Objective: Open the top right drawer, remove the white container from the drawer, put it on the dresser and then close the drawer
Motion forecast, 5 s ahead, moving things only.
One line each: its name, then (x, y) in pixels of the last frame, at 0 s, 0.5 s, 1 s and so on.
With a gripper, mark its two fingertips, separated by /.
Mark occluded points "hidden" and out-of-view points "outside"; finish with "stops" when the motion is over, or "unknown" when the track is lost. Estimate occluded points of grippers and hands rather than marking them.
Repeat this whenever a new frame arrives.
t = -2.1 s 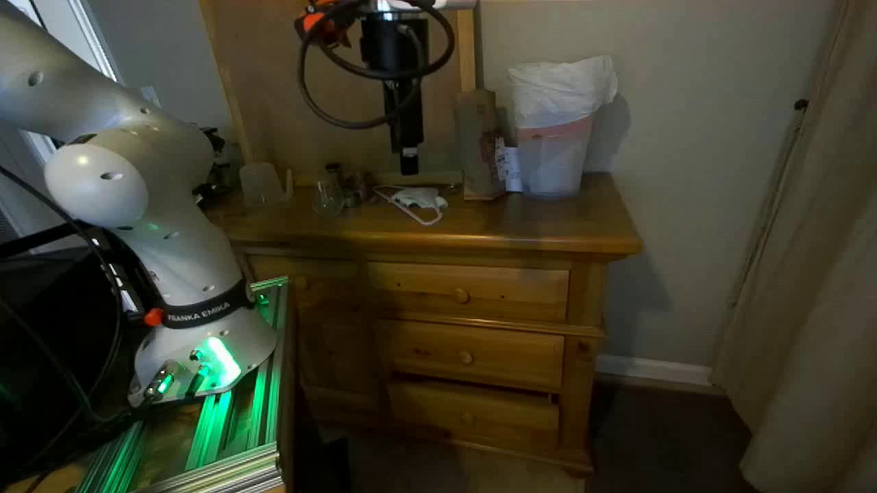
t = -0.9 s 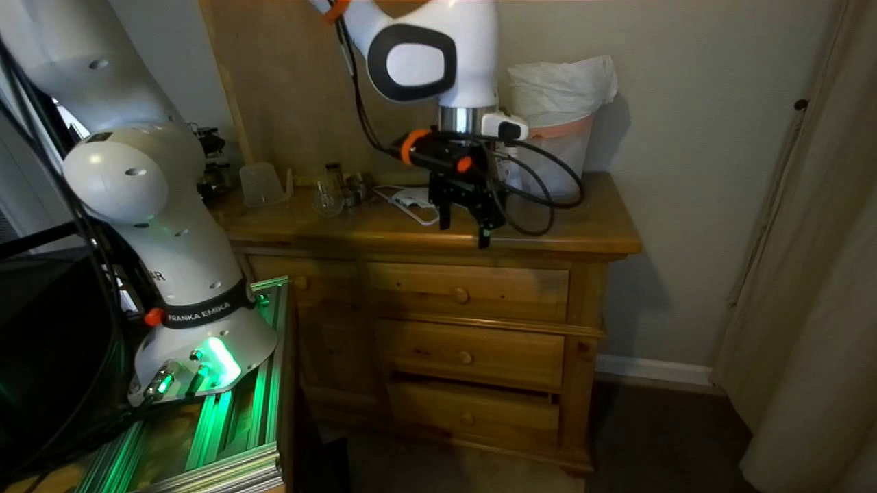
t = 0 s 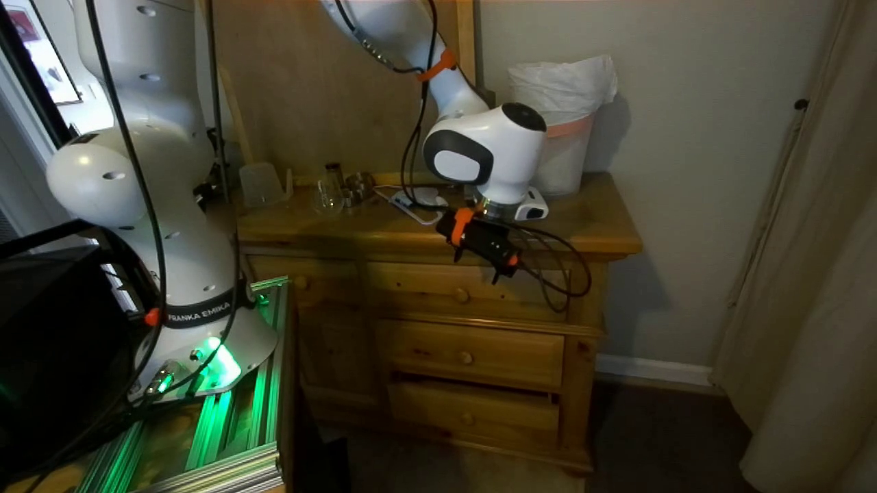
gripper: (494, 282)/(459, 262) (509, 290)/(472, 273) (495, 303)/(460, 287) (487, 322)/(452, 306) (481, 323)/(447, 307) (475, 325)/(445, 307) (470, 316)/(443, 296) (474, 309)/(449, 288) (477, 309)/(453, 288) (472, 307)/(448, 285) (463, 303)/(451, 292)

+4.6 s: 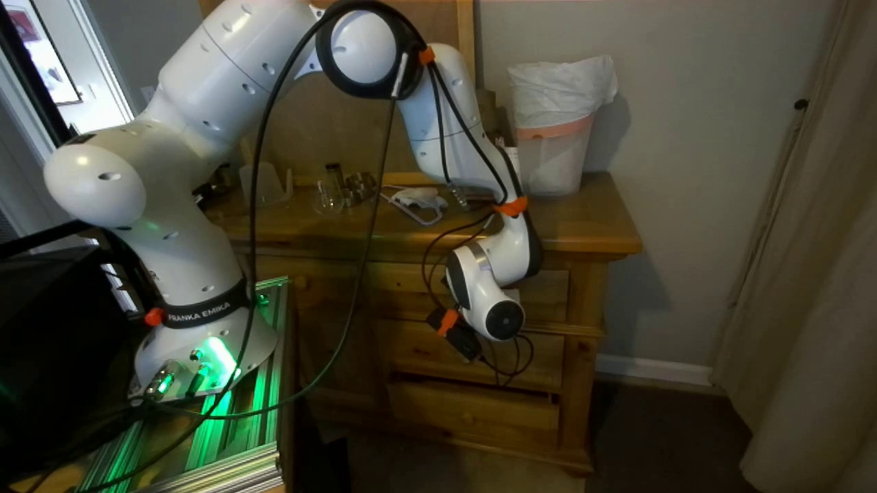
gripper: (470, 307)/(448, 286) (463, 303)/(451, 292) (462, 306)/(450, 294) (458, 320)/(445, 307) (455, 329)/(442, 316) (453, 337)/(439, 323) (451, 346)/(436, 332) (452, 356)/(435, 338) (495, 416)/(457, 384) (518, 357)/(473, 344) (503, 289)/(461, 292)

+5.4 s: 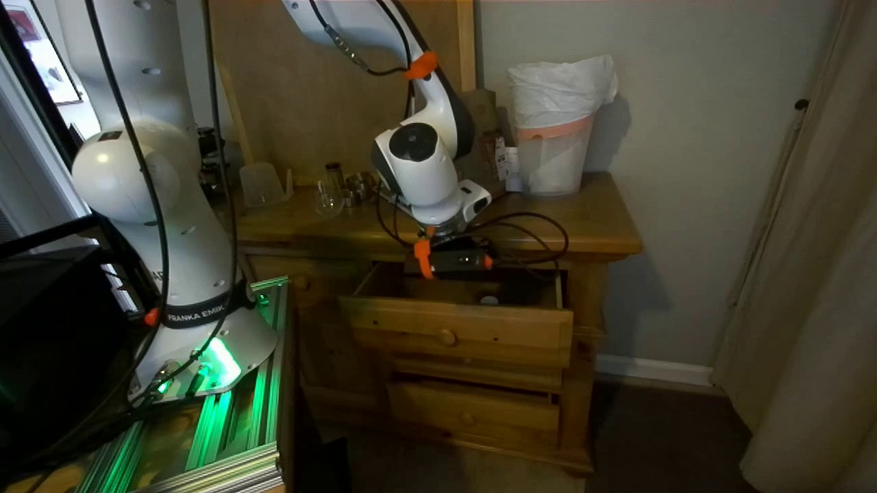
small white patterned container: (489, 311) (489, 311) hidden hidden hidden hidden (496, 283) (495, 275) (485, 250) (472, 222) (471, 217)
gripper: (485, 275)/(445, 277) (484, 282)/(446, 279) (498, 289)/(461, 284) (502, 304)/(466, 297) (501, 310)/(478, 305) (500, 309)/(483, 305) (505, 287)/(487, 285) (504, 268)/(485, 268) (489, 234)/(469, 236) (479, 206)/(460, 210) (478, 204)/(459, 209)

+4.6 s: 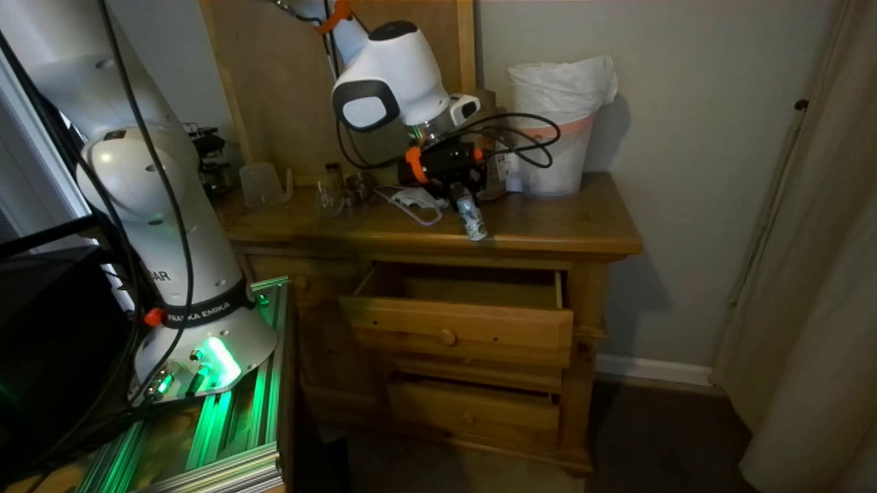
small white patterned container: (470, 216) (472, 217) (473, 217) (480, 216) (479, 192) (468, 168) (458, 163) (460, 171) (463, 180) (467, 191) (467, 196)
gripper: (478, 204)/(459, 208) (478, 204)/(459, 209) (478, 205)/(459, 209) (488, 204)/(469, 209) (486, 177)/(466, 184) (474, 152)/(456, 158) (465, 149)/(447, 155) (465, 159)/(448, 164) (469, 167)/(452, 172) (476, 181)/(458, 184) (476, 183)/(459, 185)

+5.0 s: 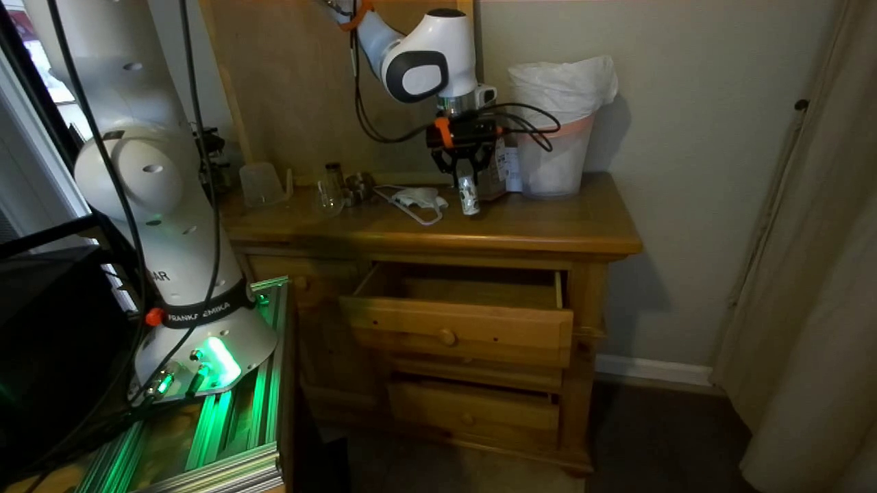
gripper: (476, 183)/(459, 185) (478, 186)/(460, 188) (478, 188)/(461, 190) (482, 190)/(460, 192) (492, 185)/(456, 188) (505, 171)/(467, 179) (509, 191)/(465, 198) (502, 220)/(457, 224) (509, 237)/(463, 236) (518, 262)/(471, 257) (523, 285)/(478, 277)

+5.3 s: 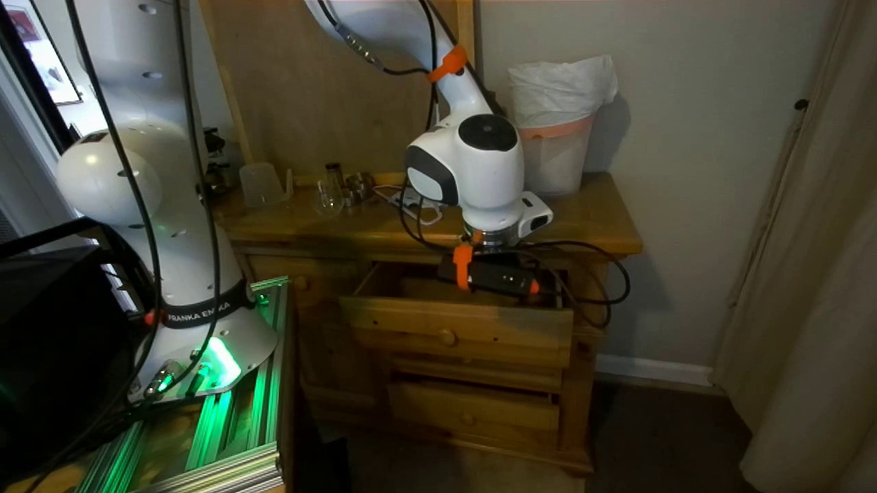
gripper: (520, 299)/(476, 290) (522, 300)/(478, 290) (513, 309)/(473, 300) (502, 323)/(485, 318) (497, 320)/(497, 319) (498, 322)/(497, 322) (492, 301)/(492, 301) (489, 286)/(488, 286) (502, 287)/(502, 287) (520, 278)/(502, 273) (511, 238)/(471, 236)

